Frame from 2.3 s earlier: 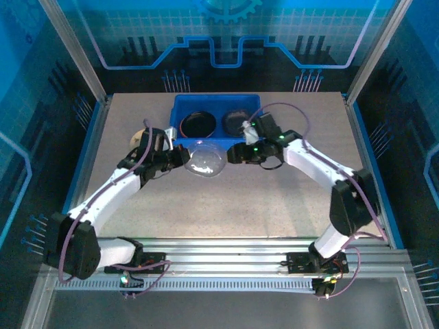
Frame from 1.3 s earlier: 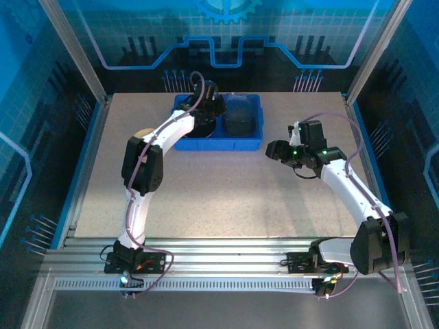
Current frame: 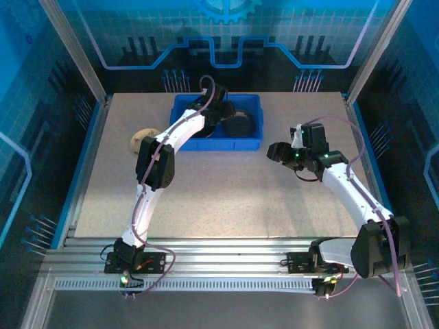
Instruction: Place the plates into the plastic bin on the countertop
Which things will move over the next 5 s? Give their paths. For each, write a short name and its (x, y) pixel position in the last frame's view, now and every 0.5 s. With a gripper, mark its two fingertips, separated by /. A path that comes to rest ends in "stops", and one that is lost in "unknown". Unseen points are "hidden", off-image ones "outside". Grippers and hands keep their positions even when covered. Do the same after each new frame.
robot's left gripper: (219, 115)/(230, 111) (223, 116)/(230, 114) (225, 120)/(231, 117) (209, 115)/(223, 109) (153, 136)/(165, 125) (137, 158)/(145, 146) (139, 161)/(143, 153) (142, 161)/(145, 155) (142, 161)/(144, 156) (143, 160)/(144, 157) (142, 149)/(143, 148)
robot's right gripper: (269, 153)/(279, 158) (269, 155)/(279, 159) (269, 155)/(278, 159) (266, 151)/(275, 156) (255, 153)/(263, 157) (251, 154)/(259, 157) (250, 153)/(258, 157) (250, 155)/(257, 159) stops

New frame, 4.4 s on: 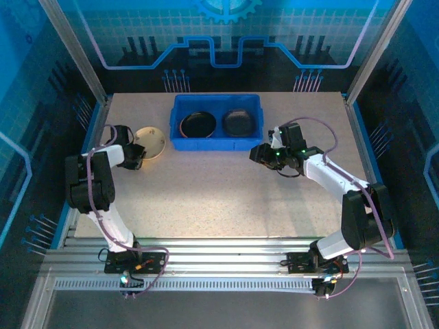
cream patterned plate: (148, 143) (152, 138) (137, 120) (179, 115) (212, 126) (226, 129) (219, 117) (207, 118) (201, 122) stops
robot's left gripper: (142, 160)/(144, 157) (143, 148)/(143, 148) (126, 135)/(126, 135) (160, 121)/(160, 121) (206, 139)/(206, 138) (206, 140)/(210, 138) (179, 150)/(198, 142) (162, 157)/(180, 146) (161, 161)/(179, 150) stops
robot's right gripper: (250, 157)/(257, 160) (248, 157)/(255, 160) (249, 155)/(256, 158) (247, 138)/(257, 142) (241, 132)/(250, 136) (238, 137)/(239, 137) (230, 120)/(231, 121) (217, 122)/(217, 123) (209, 120)/(214, 124) (210, 121)/(216, 125) (212, 123)/(217, 125)

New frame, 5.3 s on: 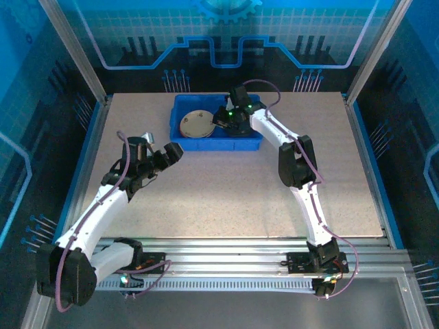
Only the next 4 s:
robot's left gripper: (161, 162)/(179, 150) (161, 162)/(179, 150) (162, 161)/(180, 150) (163, 156)/(185, 151) (133, 161)/(157, 155) (124, 166)/(147, 158) (134, 158)/(157, 154) (135, 154)/(158, 150) (135, 154)/(158, 151)
robot's right gripper: (213, 123)/(216, 124) (212, 129)/(213, 129) (221, 110)/(221, 110) (251, 138)/(273, 138) (259, 168)/(283, 161) (280, 159)/(306, 156) (289, 163)/(313, 162) (285, 154)/(308, 152) (285, 154)/(308, 152)

